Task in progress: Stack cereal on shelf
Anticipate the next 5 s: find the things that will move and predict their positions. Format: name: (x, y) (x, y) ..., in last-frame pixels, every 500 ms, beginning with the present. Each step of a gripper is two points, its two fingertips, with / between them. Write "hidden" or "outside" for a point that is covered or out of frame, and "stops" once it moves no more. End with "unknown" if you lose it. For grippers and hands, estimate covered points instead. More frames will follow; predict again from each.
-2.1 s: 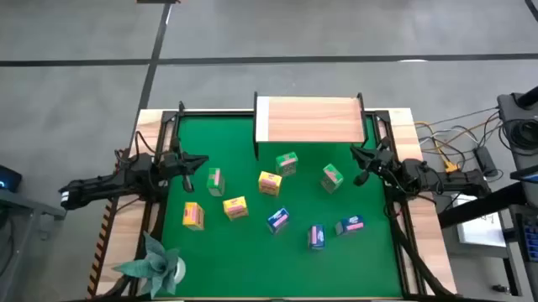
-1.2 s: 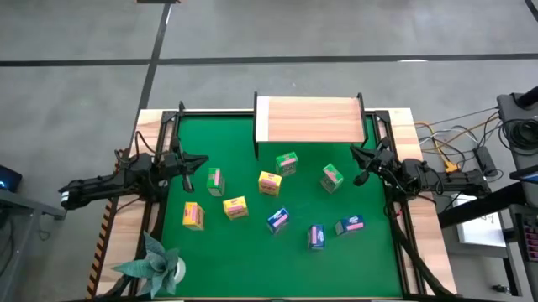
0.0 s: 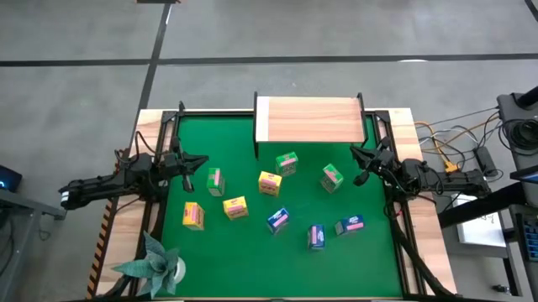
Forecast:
robot's left gripper: (209, 158)/(209, 158) (201, 151)/(201, 151) (199, 148)/(199, 148) (210, 148)/(210, 148) (210, 148)/(210, 148) (208, 146)/(208, 146) (194, 139)/(194, 139) (189, 136)/(189, 136) (190, 136)/(190, 136) (193, 137)/(193, 137) (194, 138)/(194, 138)
robot's right gripper: (346, 150)/(346, 150) (346, 150)/(346, 150) (346, 150)/(346, 150) (342, 155)/(342, 155) (342, 145)/(342, 145) (334, 127)/(334, 127) (332, 160)/(332, 159) (340, 174)/(340, 173) (332, 176)/(340, 166) (327, 181)/(335, 170) (328, 179)/(332, 172)

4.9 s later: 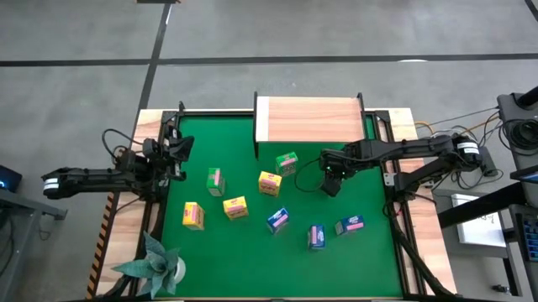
green cereal box: (331, 179) (329, 175) (310, 145) (290, 120) (283, 112) (286, 109) (287, 110) (287, 110) (287, 110) (287, 108) (287, 106)
robot's right gripper: (328, 179)/(333, 171) (328, 174)/(332, 168) (315, 140)/(319, 133) (292, 119)/(294, 111) (283, 112)/(287, 101) (284, 106)/(290, 92) (279, 131)/(280, 123) (273, 156)/(273, 155) (285, 144)/(285, 144) (286, 126)/(286, 126) (288, 117)/(288, 117)

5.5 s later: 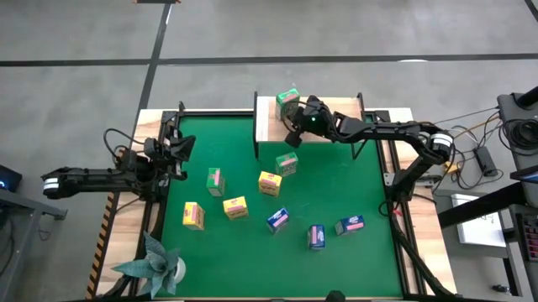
robot's left gripper: (195, 137)/(195, 137) (194, 137)/(194, 137) (194, 137)/(194, 137) (194, 137)/(194, 137) (191, 136)/(191, 136) (189, 135)/(189, 135) (189, 135)/(189, 135) (187, 133)/(187, 133) stops
robot's right gripper: (287, 116)/(287, 116) (282, 112)/(282, 112) (284, 112)/(284, 112) (286, 108)/(286, 108) (286, 106)/(286, 106) (284, 110)/(284, 110) (286, 114)/(286, 114) (286, 115)/(286, 115) (285, 111)/(285, 111) (278, 107)/(278, 107) (284, 104)/(284, 104)

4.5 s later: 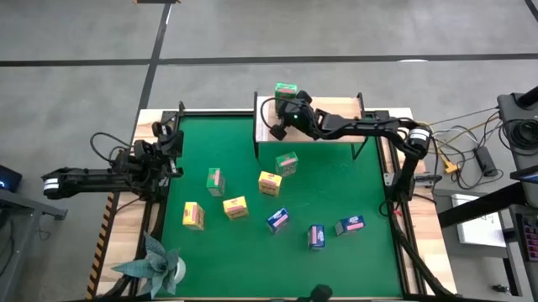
robot's left gripper: (183, 132)/(183, 132) (184, 132)/(184, 132) (184, 132)/(184, 132) (186, 133)/(186, 133) (186, 133)/(186, 133) (185, 133)/(185, 133) (185, 133)/(185, 133) (197, 134)/(197, 134) (216, 164)/(216, 164) (208, 169)/(212, 170) (208, 170)/(219, 174)
robot's right gripper: (278, 107)/(278, 107) (284, 104)/(284, 104) (291, 104)/(291, 104) (299, 109)/(299, 109) (303, 89)/(303, 89) (296, 90)/(296, 90) (297, 92)/(297, 92) (294, 119)/(294, 119) (300, 138)/(300, 138) stops

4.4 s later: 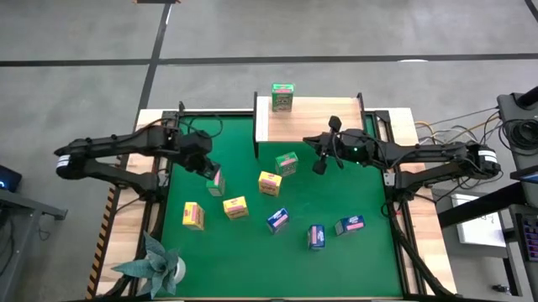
robot's left gripper: (209, 169)/(211, 170) (205, 169)/(214, 173) (213, 173)/(223, 177) (210, 171)/(221, 175) (210, 177)/(221, 180) (210, 176)/(224, 180) (207, 177)/(221, 182) (210, 175)/(223, 179) (209, 176)/(221, 180) (211, 178)/(221, 181) (221, 172)/(229, 177)

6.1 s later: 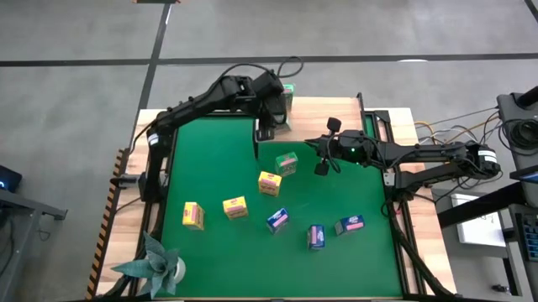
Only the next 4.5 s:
robot's left gripper: (277, 114)/(277, 123) (279, 109)/(279, 121) (282, 105)/(282, 120) (277, 101)/(278, 116) (270, 111)/(270, 125) (265, 134)/(264, 148) stops
robot's right gripper: (304, 141)/(304, 141) (304, 141)/(304, 141) (304, 140)/(304, 140) (304, 140)/(304, 140) (304, 141)/(304, 141) (303, 147)/(303, 147) (303, 148)/(303, 148) (304, 140)/(304, 140) (307, 129)/(307, 129) (305, 126)/(305, 126)

